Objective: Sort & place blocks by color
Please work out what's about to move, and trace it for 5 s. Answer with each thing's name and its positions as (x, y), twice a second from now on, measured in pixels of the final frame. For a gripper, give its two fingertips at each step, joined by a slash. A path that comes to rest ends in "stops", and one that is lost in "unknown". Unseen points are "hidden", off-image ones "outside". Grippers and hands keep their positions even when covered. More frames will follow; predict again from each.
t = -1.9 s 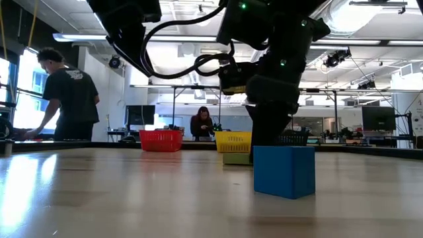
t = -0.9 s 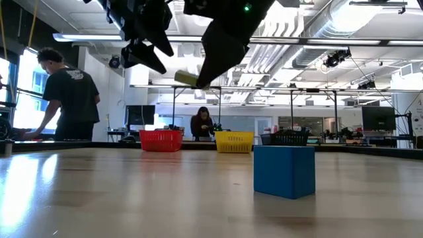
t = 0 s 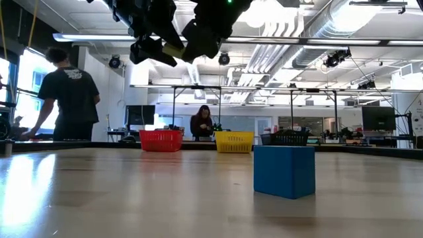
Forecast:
green rectangular block: (177, 53) (176, 54) (177, 63) (157, 87) (157, 111) hidden hidden hidden hidden hidden hidden
robot's left gripper: (176, 64)/(182, 50) (181, 58)/(183, 51) (178, 62)/(179, 61) (156, 85)/(157, 85) (156, 109)/(157, 109) (159, 122)/(160, 123) (157, 124)/(162, 126) (154, 113)/(160, 114) (158, 88)/(163, 84) (161, 85)/(166, 80) (162, 84)/(166, 79)
robot's right gripper: (185, 59)/(188, 55) (186, 60)/(189, 55) (185, 63)/(190, 55) (185, 75)/(192, 70) (176, 76)/(183, 79) (192, 85)/(199, 89) (226, 84)/(225, 94) (272, 78)/(250, 92) (293, 105)/(255, 114) (314, 169)/(265, 164) (293, 181)/(268, 176)

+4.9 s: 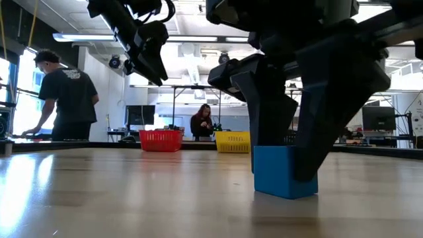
blue cube: (286, 172) (279, 148) (272, 125) (270, 106) (276, 99) (276, 111) (280, 122) hidden hidden hidden hidden
robot's left gripper: (161, 84)/(166, 80) (165, 79)/(167, 73) (175, 78)/(175, 70) (162, 80)/(160, 71) (132, 70)/(126, 56) (117, 47)/(107, 33) (106, 35)/(92, 21) (106, 38)/(92, 25) (108, 32)/(95, 20) stops
robot's right gripper: (298, 182)/(268, 177) (283, 155)/(267, 151) (272, 125)/(266, 121) (268, 109)/(267, 105) (273, 103)/(276, 101) (271, 113)/(276, 113) (276, 125)/(284, 123) (272, 119)/(280, 120) (245, 78)/(249, 83) (240, 67)/(242, 73) (260, 92)/(261, 99)

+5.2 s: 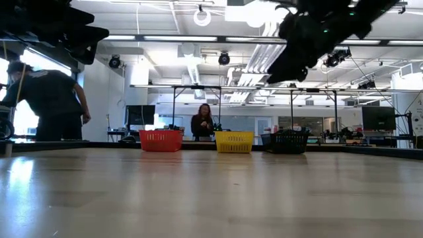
robot's right gripper: (266, 76)/(266, 85) (296, 49)/(291, 61) (319, 47)/(312, 61) (321, 63)/(316, 74) (323, 77)/(318, 86) stops

